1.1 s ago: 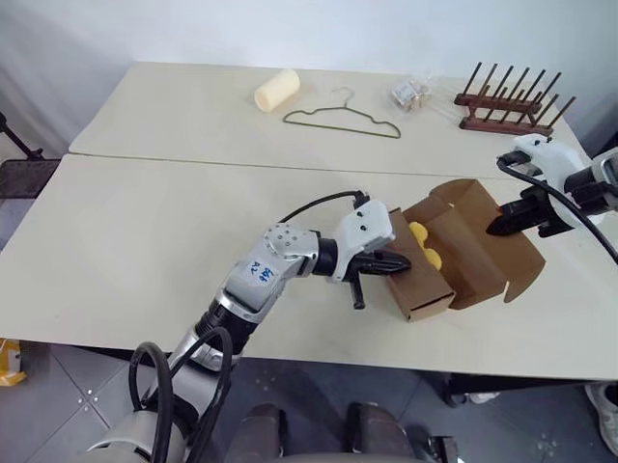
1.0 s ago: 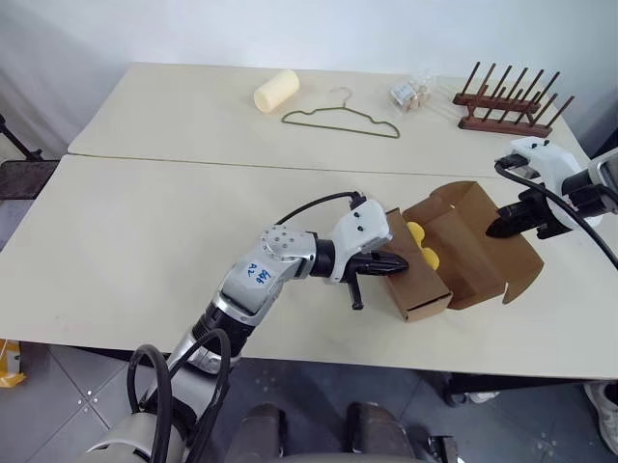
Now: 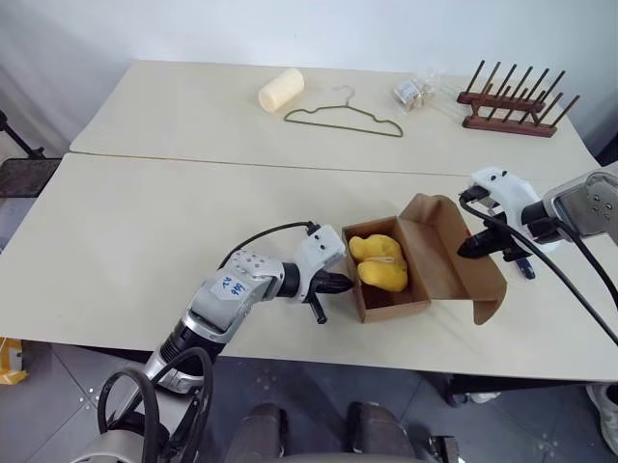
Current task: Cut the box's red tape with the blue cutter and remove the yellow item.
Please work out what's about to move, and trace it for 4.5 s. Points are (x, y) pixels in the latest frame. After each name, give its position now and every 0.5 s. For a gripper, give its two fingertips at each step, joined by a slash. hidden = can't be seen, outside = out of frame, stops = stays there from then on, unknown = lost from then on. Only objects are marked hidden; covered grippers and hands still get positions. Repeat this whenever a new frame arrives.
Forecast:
brown cardboard box: (423, 261) (416, 261) (412, 260) (412, 260) (412, 260) (419, 253) (443, 212) (462, 198) (462, 206) (452, 204)
yellow plush toy: (380, 262) (367, 263) (358, 264) (358, 264) (358, 267) (367, 261) (361, 194) (267, 196) (184, 235) (186, 228)
left gripper: (351, 281)/(354, 285) (271, 262)/(284, 281) (175, 259)/(199, 290) (243, 227)/(260, 264) (343, 233)/(346, 266) (375, 248)/(372, 264) (362, 183)/(363, 190) (259, 188)/(265, 194) (173, 227)/(189, 242) (168, 219)/(199, 245)
right gripper: (459, 249)/(458, 254) (474, 219)/(465, 241) (470, 199)/(461, 245) (483, 204)/(473, 265) (499, 235)/(481, 295) (495, 244)/(470, 301) (487, 235)/(460, 286) (438, 231)/(420, 283) (401, 231)/(389, 284) (417, 234)/(403, 284)

